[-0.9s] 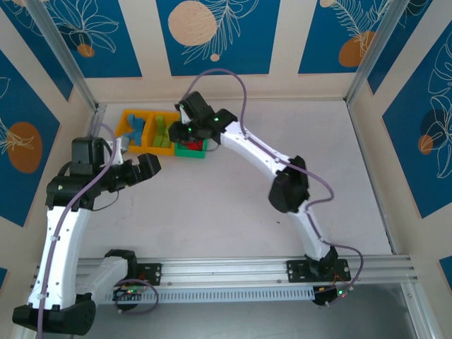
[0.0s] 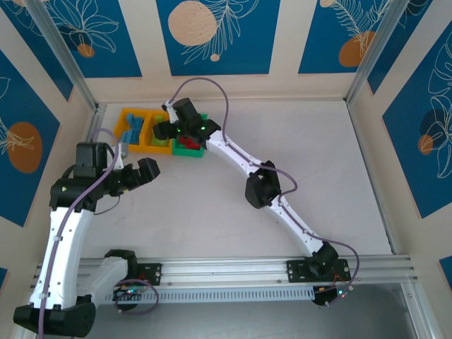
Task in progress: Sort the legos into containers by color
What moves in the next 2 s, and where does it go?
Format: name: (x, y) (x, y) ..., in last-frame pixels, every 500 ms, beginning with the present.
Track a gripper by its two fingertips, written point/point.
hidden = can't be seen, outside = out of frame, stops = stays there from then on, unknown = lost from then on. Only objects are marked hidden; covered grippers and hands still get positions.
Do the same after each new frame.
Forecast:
robot's left gripper: (135, 181)/(157, 169) (117, 182)/(143, 175) (129, 186)/(153, 186) (139, 162)/(162, 164) (137, 161)/(161, 163)
robot's right gripper: (156, 130)/(169, 125) (196, 111)/(213, 110) (280, 162)/(305, 164) (286, 162)/(309, 163) (287, 157)/(310, 158)

